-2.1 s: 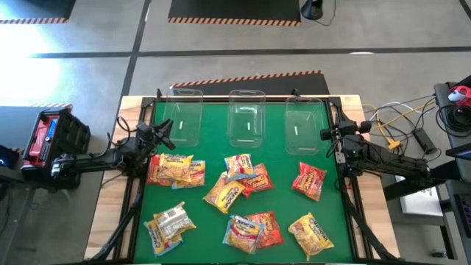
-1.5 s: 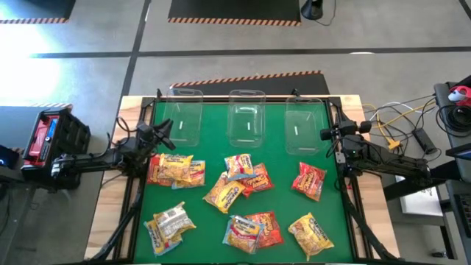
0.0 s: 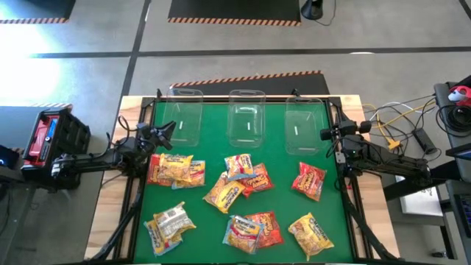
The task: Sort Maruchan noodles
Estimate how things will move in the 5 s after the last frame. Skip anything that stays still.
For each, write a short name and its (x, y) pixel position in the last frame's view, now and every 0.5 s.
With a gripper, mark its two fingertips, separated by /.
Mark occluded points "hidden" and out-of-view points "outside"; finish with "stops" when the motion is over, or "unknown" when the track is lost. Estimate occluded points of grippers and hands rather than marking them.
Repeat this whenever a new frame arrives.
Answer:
robot's left gripper: (175, 122)/(176, 123) (174, 121)/(175, 122) (174, 124)/(175, 125) (168, 117)/(170, 118) (175, 113)/(177, 113) (180, 107)/(182, 108) (181, 107)/(183, 108) (181, 108)/(183, 108) (181, 108)/(183, 108) (181, 108)/(184, 109) (189, 111)/(192, 112)
robot's right gripper: (335, 115)/(340, 114) (335, 115)/(340, 114) (335, 115)/(340, 114) (335, 115)/(340, 114) (335, 115)/(340, 114) (336, 112)/(339, 114) (331, 110)/(333, 112) (303, 127)/(303, 127) (304, 124)/(303, 125) (302, 129)/(301, 129) (298, 134)/(298, 133)

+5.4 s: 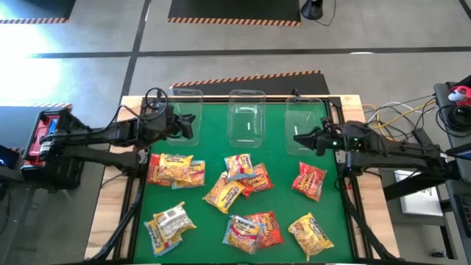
robot's left gripper: (194, 116)/(196, 117) (206, 135)/(208, 136) (214, 146)/(216, 148) (223, 157)/(224, 158) (227, 161)/(229, 163) (229, 160)/(231, 162) (232, 164)/(234, 165) (232, 167)/(234, 168) (231, 167)/(233, 169) stops
robot's right gripper: (288, 141)/(289, 140) (275, 146)/(277, 145) (263, 163)/(265, 161) (255, 175)/(258, 174) (248, 179)/(252, 177) (248, 172)/(255, 172) (247, 176)/(255, 177) (251, 174)/(258, 174) (252, 164)/(259, 164) (246, 165)/(254, 166) (242, 165)/(249, 165)

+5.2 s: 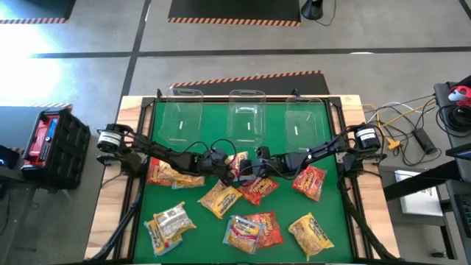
robot's right gripper: (241, 165)/(248, 165) (240, 166)/(247, 166) (239, 166)/(245, 166) (239, 166)/(244, 166) (240, 168)/(246, 168) (241, 168)/(246, 167) (241, 171)/(246, 169) (243, 170)/(250, 168) (239, 168)/(246, 165) (234, 169)/(240, 166) (231, 170)/(237, 168)

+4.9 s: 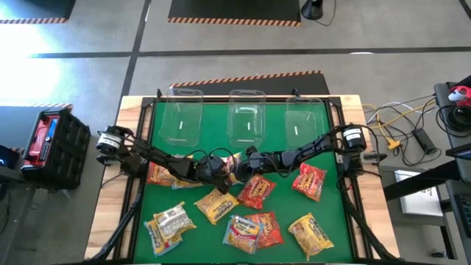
blue-edged noodle packet: (233, 169) (233, 169) (236, 166) (241, 162) (246, 158) (261, 144) (282, 125) (301, 108) stops
robot's left gripper: (223, 175)/(225, 176) (224, 175)/(226, 176) (225, 174)/(227, 176) (225, 169)/(226, 171) (221, 159)/(223, 161) (222, 156)/(223, 158) (221, 148)/(223, 150) (219, 142)/(221, 143) (218, 138)/(220, 139) (215, 125)/(217, 126) (215, 121)/(217, 122)
robot's right gripper: (230, 170)/(237, 168) (230, 170)/(235, 168) (230, 171)/(234, 169) (232, 169)/(235, 168) (239, 163)/(242, 160) (270, 139)/(273, 135) (295, 120)/(297, 113) (307, 116)/(307, 109) (307, 118)/(307, 112) (300, 117)/(300, 111) (297, 114)/(298, 107)

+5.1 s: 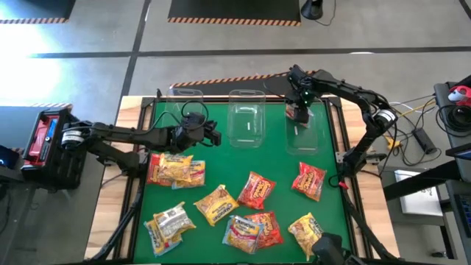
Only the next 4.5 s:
robot's left gripper: (215, 121)/(217, 122) (215, 121)/(217, 122) (215, 121)/(217, 122) (218, 126)/(220, 127) (231, 149)/(233, 150) (236, 167)/(237, 168) (238, 187)/(239, 188) (248, 194)/(249, 195) (245, 194)/(247, 195) (242, 192)/(244, 193)
robot's right gripper: (297, 113)/(298, 107) (298, 107)/(299, 101) (297, 99)/(298, 93) (294, 101)/(298, 97) (285, 125)/(287, 121) (278, 149)/(281, 146) (272, 184)/(274, 182) (279, 189)/(281, 188) (279, 189)/(281, 188) (272, 194)/(276, 193)

